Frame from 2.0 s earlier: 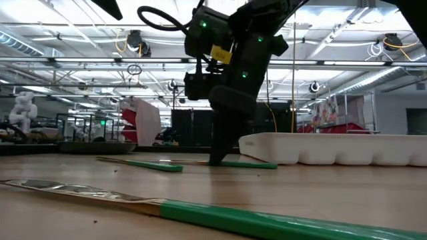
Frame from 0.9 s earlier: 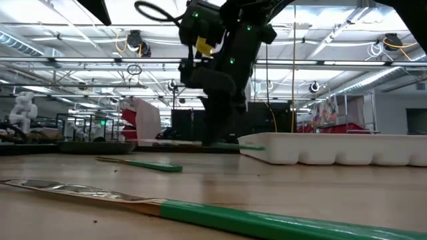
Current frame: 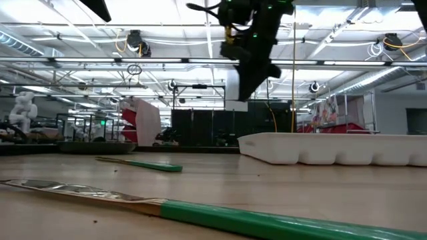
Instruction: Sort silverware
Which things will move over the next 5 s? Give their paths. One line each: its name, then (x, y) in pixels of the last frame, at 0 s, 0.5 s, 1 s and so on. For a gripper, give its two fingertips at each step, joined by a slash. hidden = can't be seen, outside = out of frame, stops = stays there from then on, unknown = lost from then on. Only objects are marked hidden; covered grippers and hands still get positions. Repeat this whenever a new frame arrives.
green-handled gold knife: (246, 101) (274, 97) (281, 99) (288, 101) (289, 113) (293, 130) hidden hidden hidden hidden hidden
robot's right gripper: (239, 101)/(239, 101) (273, 97)/(273, 97) (279, 94)/(279, 94) (289, 98)/(289, 98) (287, 112)/(287, 112) (289, 130)/(290, 130) (293, 138)/(293, 138) (295, 139)/(295, 139) (295, 144)/(295, 144) (297, 153)/(297, 153) (296, 156)/(299, 157)

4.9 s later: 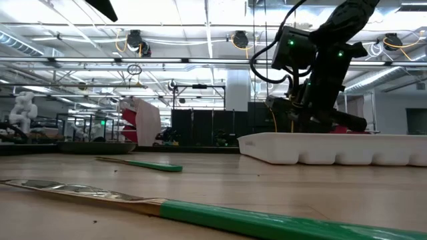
robot's left gripper: (118, 22)/(117, 22) (117, 22)/(117, 22) (117, 22)/(117, 22) (117, 22)/(117, 21) (118, 21)/(118, 20) (118, 21)/(118, 20) (118, 21)/(118, 20) (119, 23)/(119, 22) (117, 32)/(116, 32) (119, 31)/(119, 30) (121, 29)/(121, 29)
robot's right gripper: (297, 156)/(298, 157) (288, 152)/(299, 155) (279, 85)/(287, 92) outside outside outside outside outside outside (400, 33)/(400, 33) outside

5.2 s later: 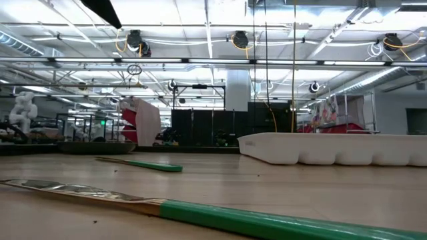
green-handled utensil: hidden (374, 17) (362, 35) (351, 53) (340, 89) (345, 120) hidden hidden hidden (380, 135) hidden
robot's left gripper: (121, 29)/(121, 29) (125, 27)/(125, 27) (134, 25)/(134, 24) stops
robot's right gripper: outside (356, 9)/(356, 9) (344, 21)/(344, 21) (331, 39)/(331, 39) (322, 75)/(322, 75) (325, 105)/(325, 105) (323, 126)/(323, 126) (325, 135)/(325, 135) (328, 144)/(328, 144) (329, 143)/(330, 146) (327, 128)/(328, 130)

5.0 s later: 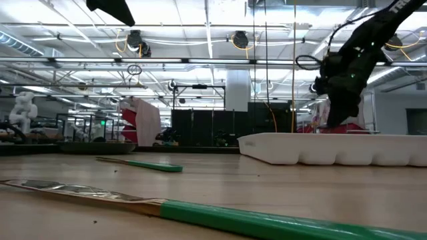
green-handled gold knife: (208, 213) (208, 213) (208, 213) (208, 213) (208, 213) (208, 213) (203, 215) (215, 216) (215, 216) (222, 214) (232, 212)
robot's left gripper: (134, 27)/(135, 26) (140, 21)/(141, 20) (144, 39)/(145, 38) (138, 29)/(137, 28) (145, 21)/(145, 19) (126, 9)/(125, 7) outside outside stops
robot's right gripper: (327, 128)/(328, 130) (304, 54)/(304, 58) (295, 59)/(290, 65) (238, 74)/(237, 85) (209, 52)/(206, 72) (155, 84)/(169, 99) (145, 200)/(171, 201) (135, 167)/(163, 170) (133, 125)/(164, 139) outside/(180, 230) outside

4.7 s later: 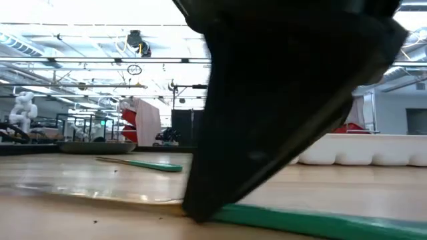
green-handled gold knife: (227, 213) (235, 211) (244, 208) (252, 206) (252, 206) (252, 206) (255, 204) (259, 199) (276, 153) (262, 29) (277, 13)
robot's left gripper: outside outside outside outside outside (98, 26)/(95, 24) (99, 25)/(97, 23) (100, 25)/(98, 24) (100, 25)/(97, 24) (99, 26)/(97, 24) (109, 17)/(106, 15)
robot's right gripper: outside outside (244, 212)/(244, 212) (231, 136)/(231, 136) (230, 157)/(256, 159) (197, 181)/(225, 175) outside outside (247, 174)/(247, 174) (275, 45)/(275, 45) outside

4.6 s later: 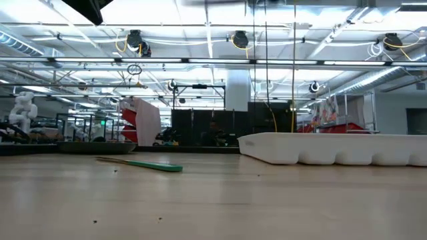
green-handled gold knife: (257, 1) (282, 16) (307, 30) (332, 45) (302, 85) (290, 120) hidden hidden hidden hidden hidden
robot's left gripper: (101, 25)/(98, 24) (109, 16)/(107, 14) (122, 13)/(120, 11) (141, 12)/(140, 10) (143, 11)/(142, 9) (142, 12)/(141, 10) (142, 12)/(141, 10) (142, 12)/(141, 10) (142, 14)/(141, 12) (126, 34)/(125, 32) (141, 120)/(126, 118)
robot's right gripper: (273, 15)/(273, 15) outside outside (324, 37)/(324, 37) (288, 74)/(288, 74) (283, 118)/(283, 118) (288, 144)/(288, 144) (289, 148)/(289, 148) (284, 146)/(293, 150) (260, 60)/(268, 67) outside/(294, 6)

